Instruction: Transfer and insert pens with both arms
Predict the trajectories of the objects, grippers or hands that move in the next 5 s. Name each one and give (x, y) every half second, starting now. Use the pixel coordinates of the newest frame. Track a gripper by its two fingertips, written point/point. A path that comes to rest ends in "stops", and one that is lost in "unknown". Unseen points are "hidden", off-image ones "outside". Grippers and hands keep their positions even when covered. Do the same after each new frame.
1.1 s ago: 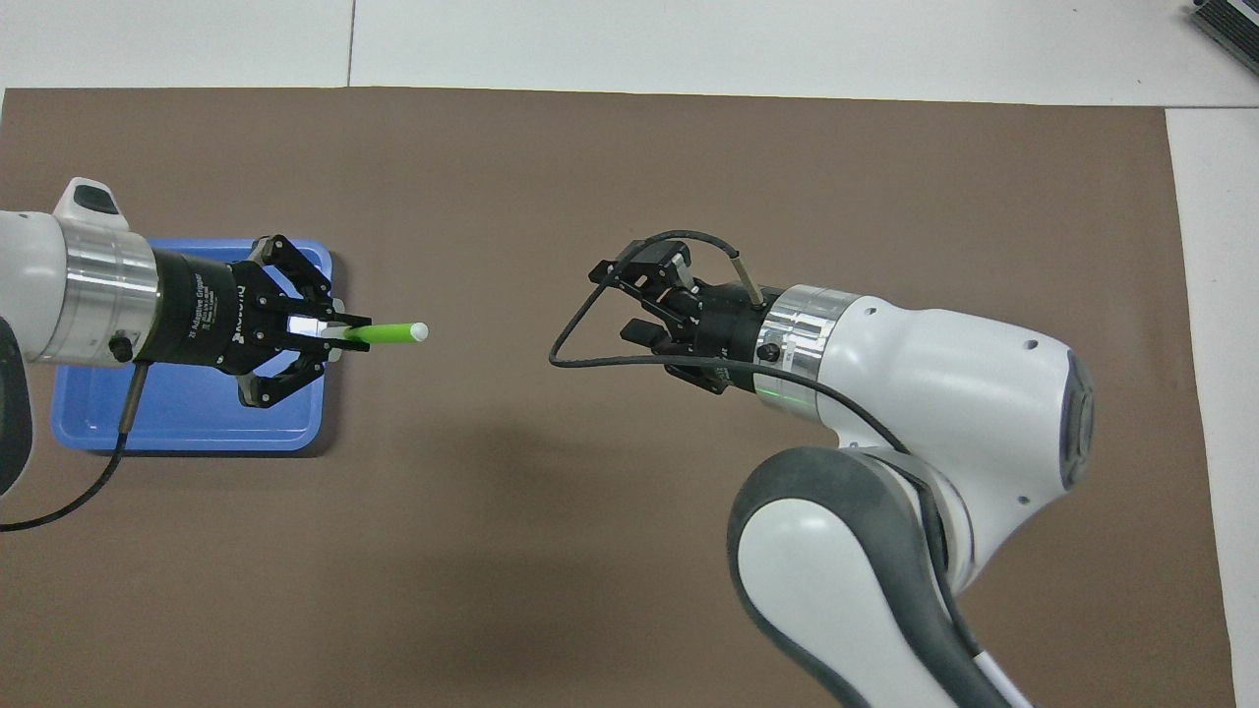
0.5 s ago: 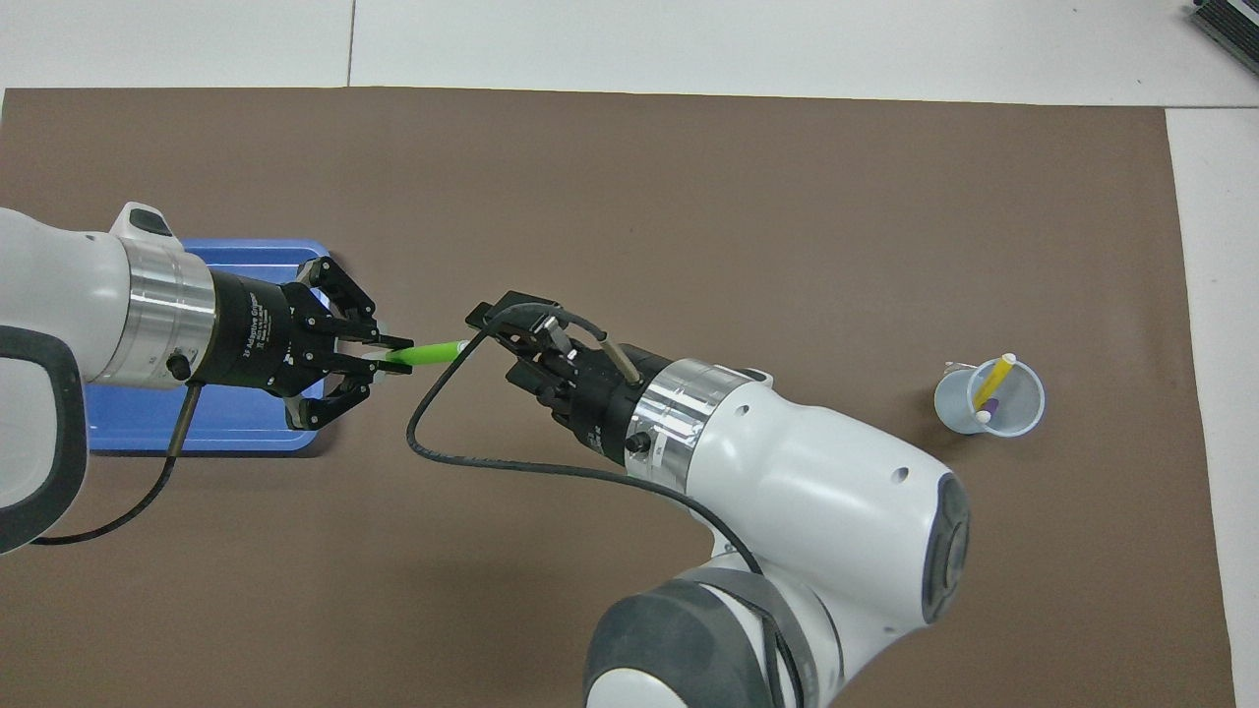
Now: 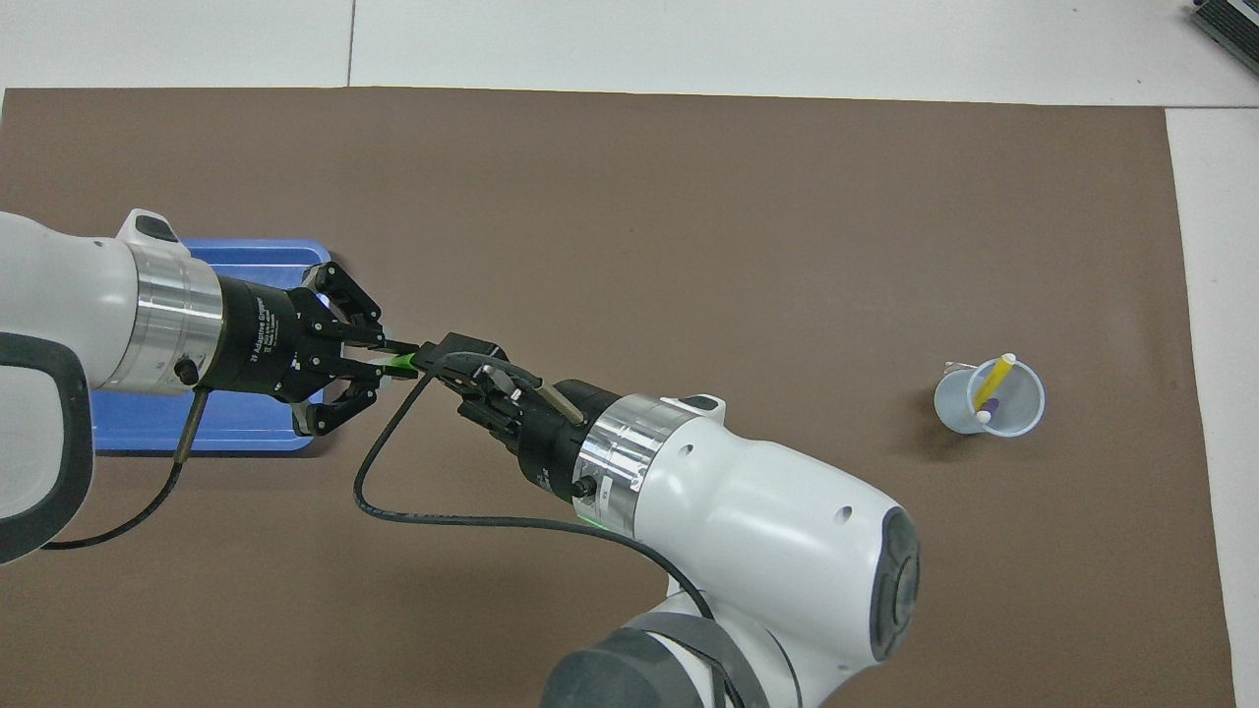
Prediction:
green pen: (409, 362) (409, 362) (409, 360) (408, 360) (411, 358) (421, 356) (463, 358) (575, 368) (758, 391) (943, 401) (1031, 398)
robot's left gripper: (409, 352)/(408, 370) (408, 352)/(407, 370) (407, 352)/(407, 371) (404, 352)/(403, 370) (404, 333)/(399, 397) (395, 313)/(387, 416) (397, 316)/(382, 419) (370, 371)/(312, 452) (298, 391)/(220, 437) (199, 398)/(105, 418) (113, 390)/(7, 401)
robot's right gripper: (465, 401)/(422, 356) (464, 380)/(427, 343) (451, 368)/(434, 351) (450, 365)/(437, 352) (453, 361)/(440, 349) (454, 360)/(441, 348) (488, 356)/(474, 346) (591, 353)/(576, 348) (792, 375)/(775, 376) (1005, 376)/(989, 384) (1052, 380)/(1038, 389)

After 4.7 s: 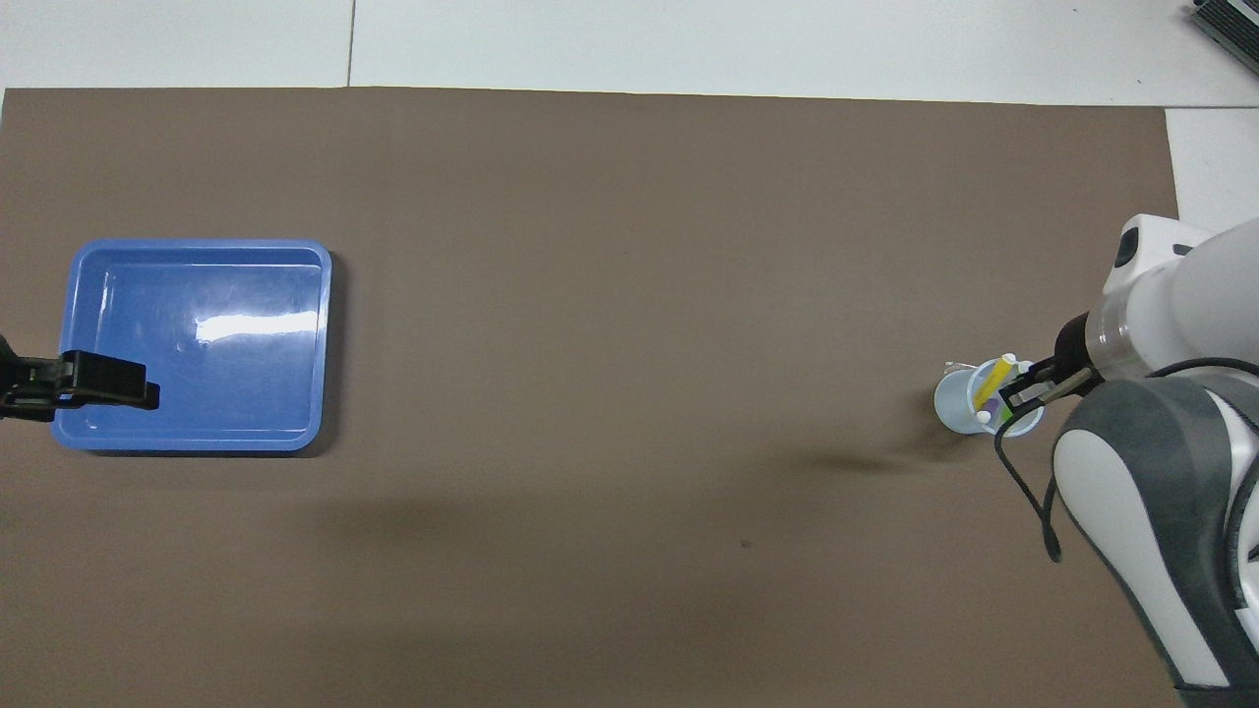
robot's left gripper: (149, 396)/(50, 409) (104, 385)/outside (101, 362)/outside (106, 333)/outside (120, 327)/(9, 329) stops
robot's right gripper: (1028, 382)/(1012, 390) (1045, 378)/(1031, 387) (1029, 378)/(1016, 387) (1063, 370)/(1007, 405) (1123, 378)/(1041, 412) (1176, 352)/(1081, 381) (1127, 340)/(1034, 369) (1140, 341)/(1046, 367) (1134, 343)/(1038, 365) (1141, 340)/(1045, 361) (1139, 325)/(1040, 341)

